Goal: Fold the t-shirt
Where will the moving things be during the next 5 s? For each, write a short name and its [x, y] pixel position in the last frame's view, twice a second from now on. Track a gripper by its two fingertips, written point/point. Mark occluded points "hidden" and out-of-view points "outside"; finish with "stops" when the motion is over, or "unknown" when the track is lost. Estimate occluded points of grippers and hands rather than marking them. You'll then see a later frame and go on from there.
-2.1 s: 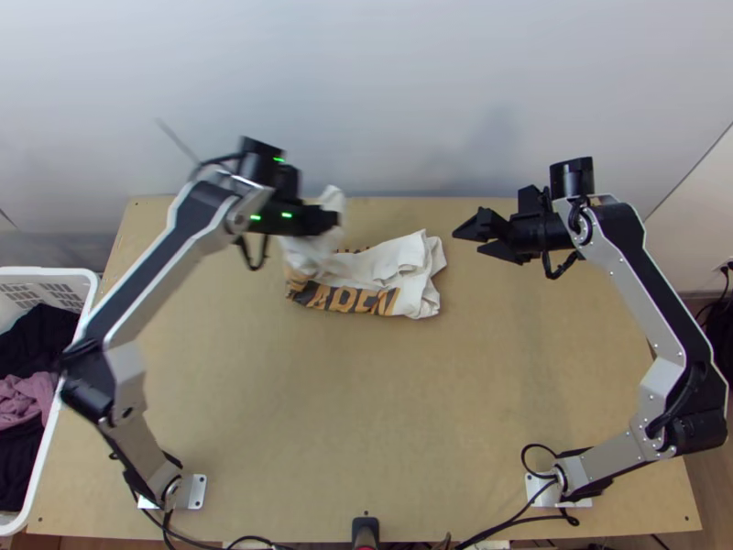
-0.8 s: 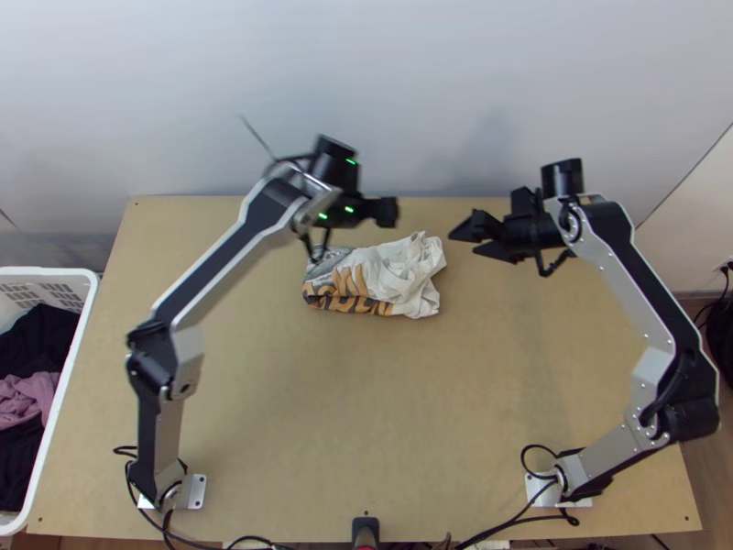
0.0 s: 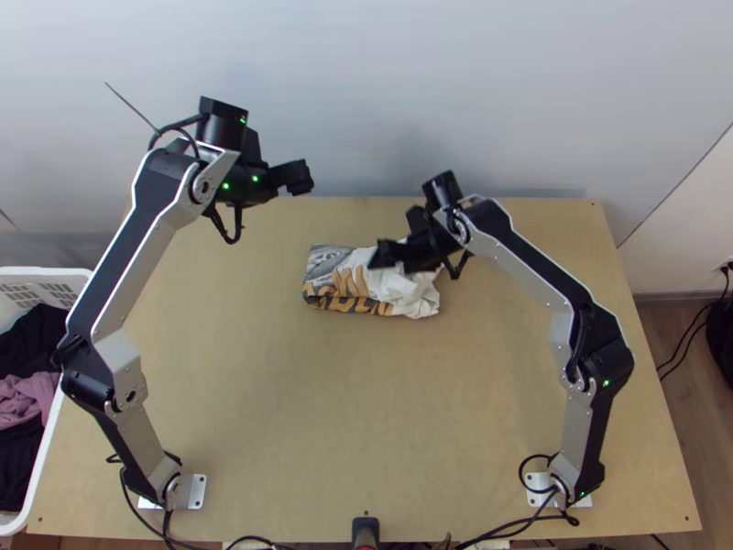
white printed t-shirt: [377, 278] [380, 282] [380, 282] [380, 282] [397, 278] [417, 273] [494, 267] [572, 261] stops
robot's left gripper: [276, 192]/[314, 182] [273, 206]/[312, 197] [262, 214]/[301, 206] [237, 219]/[276, 208] [232, 226]/[270, 214] [223, 234]/[261, 222] [216, 235]/[254, 221] [184, 237]/[222, 220] [92, 257]/[129, 232] [0, 328]/[28, 293] outside/[6, 341]
robot's right gripper: [367, 266]/[398, 269] [415, 289]/[449, 291] [403, 261]/[437, 260] [360, 282]/[393, 271] [370, 298]/[402, 283] [404, 287]/[438, 275] [486, 264]/[523, 267] [558, 253]/[592, 270] [557, 213]/[584, 236] [544, 184]/[573, 208] [522, 207]/[556, 225]

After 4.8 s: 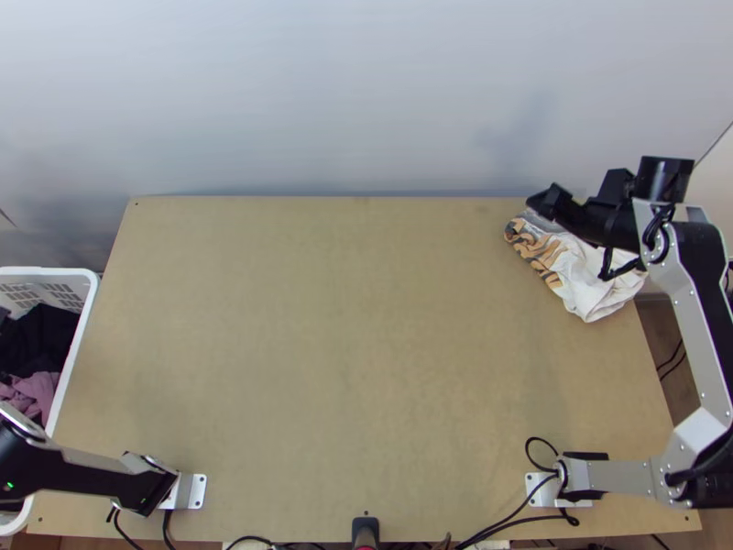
purple t-shirt: [24, 399] [24, 399] [24, 399] [24, 380] [31, 340] [98, 250] [276, 281] [343, 311] [377, 343] stops
robot's left gripper: outside/[7, 325] outside/[0, 356] outside/[3, 375] outside outside [21, 180]/[21, 180] [237, 219]/[237, 219] [379, 269]/[380, 269] [357, 274]/[396, 286] [288, 303]/[326, 312] [246, 313]/[284, 316]
robot's right gripper: [527, 196]/[559, 217] [518, 218]/[554, 234] [515, 225]/[551, 240] [512, 229]/[549, 243] [508, 228]/[545, 241] [507, 232]/[546, 244] [519, 230]/[558, 243] [529, 229]/[568, 243] [515, 230]/[554, 242] [435, 265]/[473, 261] [352, 321]/[385, 299]

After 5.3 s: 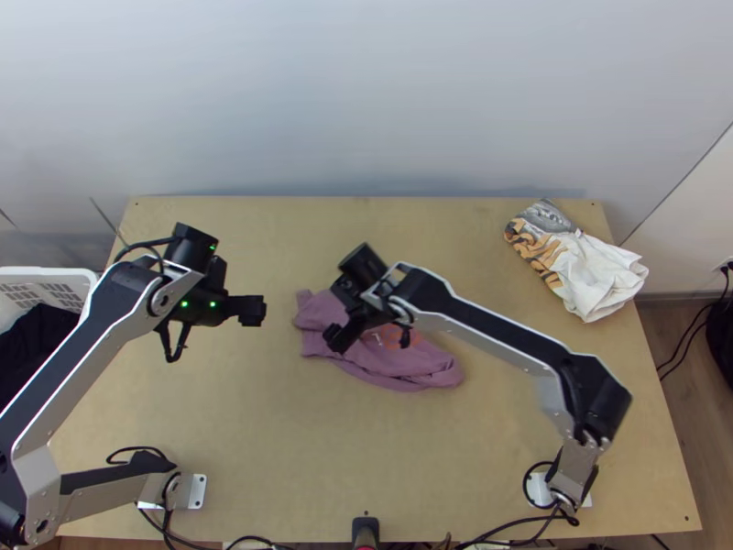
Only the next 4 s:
robot's left gripper: [227, 316]/[265, 317] [226, 318]/[263, 317] [230, 323]/[267, 322] [265, 326]/[301, 330] [254, 297]/[292, 298] [185, 291]/[229, 288] [123, 331]/[169, 323] [104, 341]/[153, 332] [111, 342]/[160, 335]
robot's right gripper: [325, 336]/[353, 306] [322, 336]/[344, 307] [341, 310]/[342, 310] [376, 272]/[376, 272] [393, 263]/[428, 248] [477, 277]/[520, 264] [524, 305]/[570, 299] [540, 324]/[591, 323] [534, 329]/[584, 327]

